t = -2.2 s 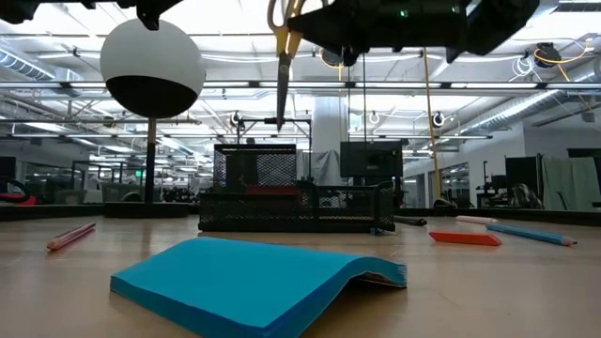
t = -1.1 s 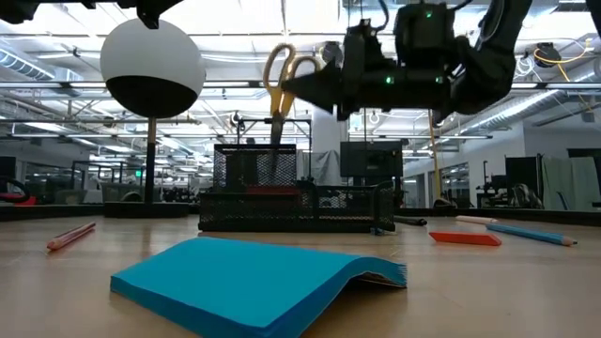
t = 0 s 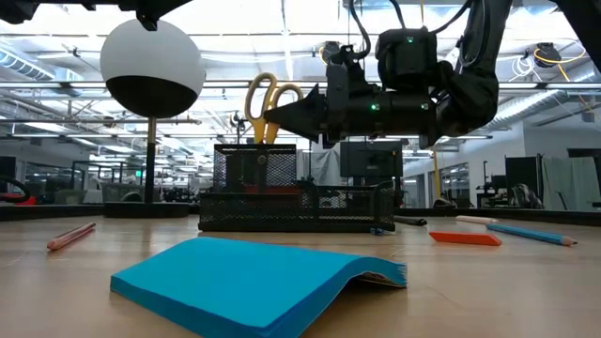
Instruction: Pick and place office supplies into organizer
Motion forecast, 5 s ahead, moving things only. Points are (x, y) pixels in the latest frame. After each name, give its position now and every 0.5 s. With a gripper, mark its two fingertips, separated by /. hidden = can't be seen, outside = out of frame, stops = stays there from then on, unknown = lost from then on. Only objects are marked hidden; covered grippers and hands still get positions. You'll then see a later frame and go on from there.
yellow-handled scissors: (266, 137) (281, 141) (278, 153) stops
robot's right gripper: (269, 116)/(271, 118) (269, 106)/(272, 113) (277, 58)/(282, 69) (287, 31)/(289, 44) (297, 40)/(293, 53) (346, 23)/(343, 33) (371, 18)/(374, 29) (389, 71)/(396, 76) (426, 106)/(438, 106) (472, 150)/(489, 150) (461, 188)/(477, 185)

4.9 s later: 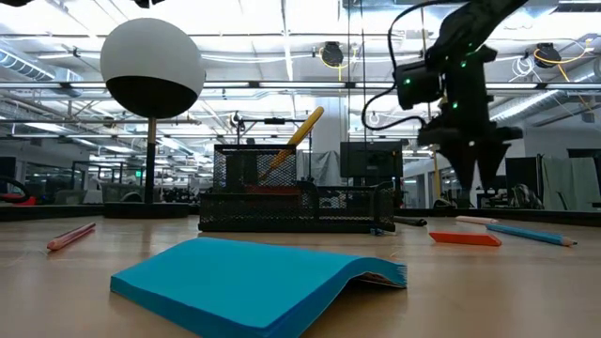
pale peach pencil: (476, 220) (476, 220) (475, 220) (453, 220) (426, 216) (404, 214) (391, 215) (384, 215) stops
robot's right gripper: (468, 184)/(485, 181) (478, 202)/(494, 196) (488, 228)/(504, 225) (492, 228)/(497, 227) (492, 227)/(494, 227) (467, 193)/(469, 194) (431, 170)/(431, 170) (421, 165)/(421, 165) (409, 152)/(409, 153) (417, 174)/(409, 175) (396, 187)/(389, 185)

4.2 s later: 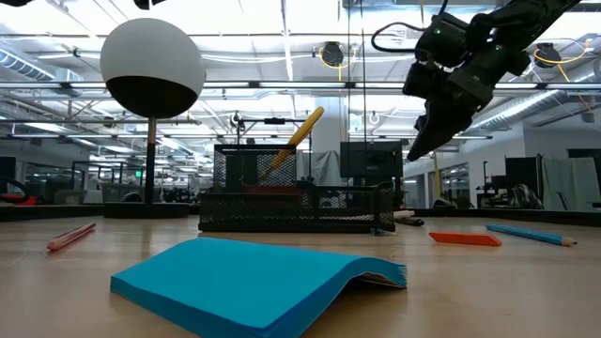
pale peach pencil: (385, 215) (385, 215) (385, 215) (385, 215) (385, 215) (385, 215) (385, 215) (381, 210) (368, 192) (356, 166) (352, 103)
robot's right gripper: (411, 150)/(408, 153) (412, 187)/(404, 184) (391, 191)/(384, 189) (397, 195)/(389, 193) (395, 203)/(387, 201) (398, 229)/(390, 228) (394, 228)/(393, 228) (384, 217)/(383, 216) (368, 186)/(367, 186) (366, 165)/(365, 165) (360, 103)/(359, 103)

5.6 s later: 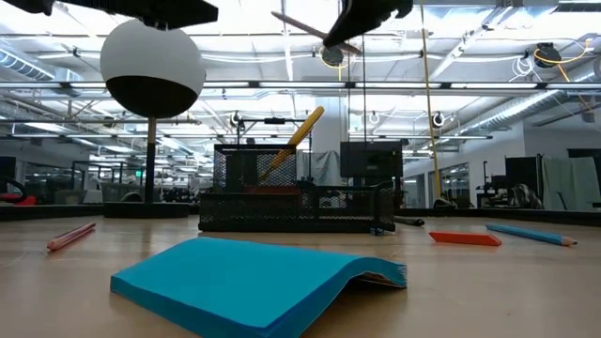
pale peach pencil: (316, 33) hidden hidden hidden hidden hidden hidden hidden hidden hidden (276, 2)
robot's left gripper: (218, 17)/(219, 12) outside outside outside outside outside outside outside outside outside outside
robot's right gripper: (326, 43)/(326, 43) outside outside outside outside outside outside outside outside outside/(274, 1) outside

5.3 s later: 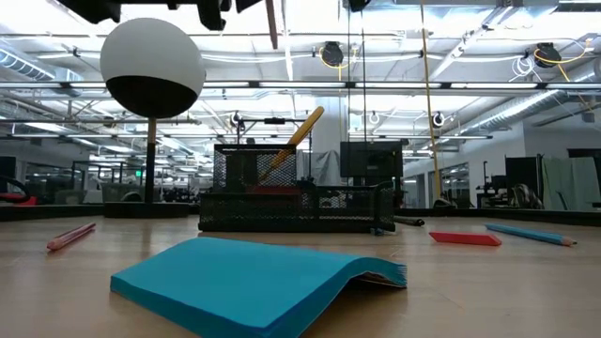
pale peach pencil: (269, 3) (253, 3) hidden hidden hidden hidden (266, 7) (267, 8) (270, 14) (277, 17) (285, 15)
robot's left gripper: outside outside outside outside (316, 6)/(316, 7) (319, 4)/(319, 7) (320, 1)/(320, 3) (323, 2)/(322, 6) (319, 11)/(318, 15) (315, 8)/(312, 23) (305, 9)/(301, 28)
robot's right gripper: outside outside outside outside outside/(286, 2) outside/(285, 17) (278, 3)/(276, 27) (271, 8)/(269, 24) (271, 12)/(270, 20) (273, 6)/(272, 13) (274, 7)/(273, 13)

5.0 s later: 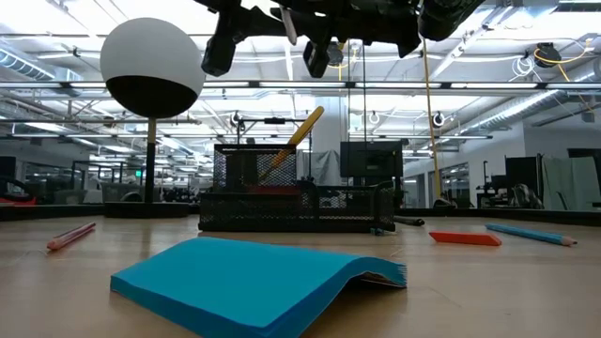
pale peach pencil: (285, 15) (287, 28) (288, 41) (287, 54) (283, 67) (280, 81) (276, 100) (272, 118) (267, 164) (257, 176) (257, 176)
robot's left gripper: (305, 9)/(301, 28) outside/(285, 12) outside outside outside outside (243, 8)/(246, 2) stops
robot's right gripper: (274, 7)/(273, 13) (281, 5)/(280, 11) (281, 3)/(280, 8) (281, 8)/(280, 11) (279, 12)/(277, 14) (280, 30)/(279, 31) (270, 74)/(270, 75) (270, 77)/(269, 79) (270, 77)/(269, 80) (281, 52)/(280, 59) (314, 65)/(315, 68)

